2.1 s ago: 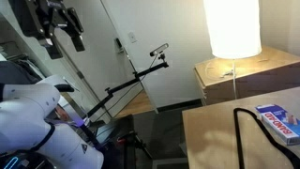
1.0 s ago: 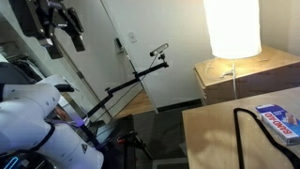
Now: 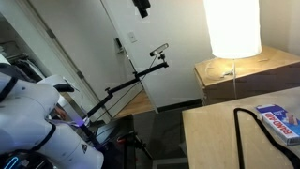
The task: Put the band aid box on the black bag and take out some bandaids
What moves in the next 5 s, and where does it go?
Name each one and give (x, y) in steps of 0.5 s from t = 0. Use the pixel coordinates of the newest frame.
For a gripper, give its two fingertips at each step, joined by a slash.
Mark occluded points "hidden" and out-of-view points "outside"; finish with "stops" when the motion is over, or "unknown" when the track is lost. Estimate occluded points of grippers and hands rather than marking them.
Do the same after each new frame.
gripper: (147, 10)/(145, 17) outside/(180, 2) (195, 27)/(197, 31) (196, 25)/(197, 29) (200, 52)/(207, 51) (207, 85)/(220, 80) (204, 86)/(224, 81) (204, 86)/(224, 81) (209, 77)/(228, 72) (237, 76)/(263, 67) (258, 97)/(293, 90)

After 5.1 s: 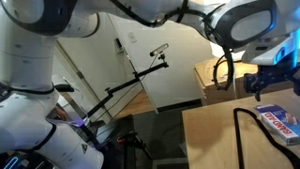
blue and white Band-Aid box: (280, 123) (280, 123) (280, 123) (280, 123) (281, 124) (284, 125) (288, 123) (288, 123) (287, 122) stops
gripper: (259, 100)/(296, 94) (252, 108)/(288, 105) (242, 105)/(270, 102) (243, 105)/(271, 102) (247, 116)/(276, 115) (255, 118)/(285, 116) (267, 114)/outside (264, 119)/(296, 117) (266, 120)/(298, 117) (277, 111)/outside (272, 114)/outside

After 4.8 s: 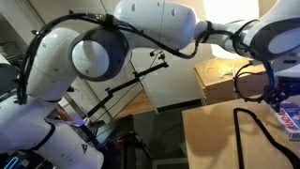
blue and white Band-Aid box: (289, 119) (287, 122) (287, 122) (290, 117) (296, 106) hidden hidden (297, 117) (297, 120) hidden hidden
gripper: (277, 111)/outside (265, 119)/(297, 117) (264, 121)/(293, 120) (274, 116)/(292, 114) (283, 108)/(284, 108) outside outside (286, 114)/outside (298, 117)/outside outside outside

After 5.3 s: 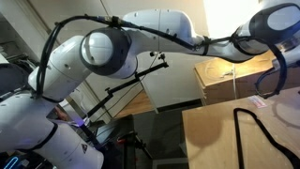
gripper: outside outside outside outside outside outside outside outside (284, 124)/outside (296, 126)/outside outside

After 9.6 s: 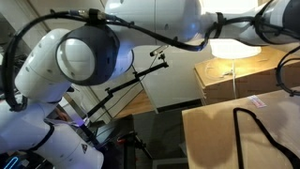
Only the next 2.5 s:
wrapped bandaid: hidden hidden hidden (297, 91) (287, 108) (280, 120)
gripper: outside outside outside outside (269, 96)/(279, 91) (261, 101)/(284, 91)

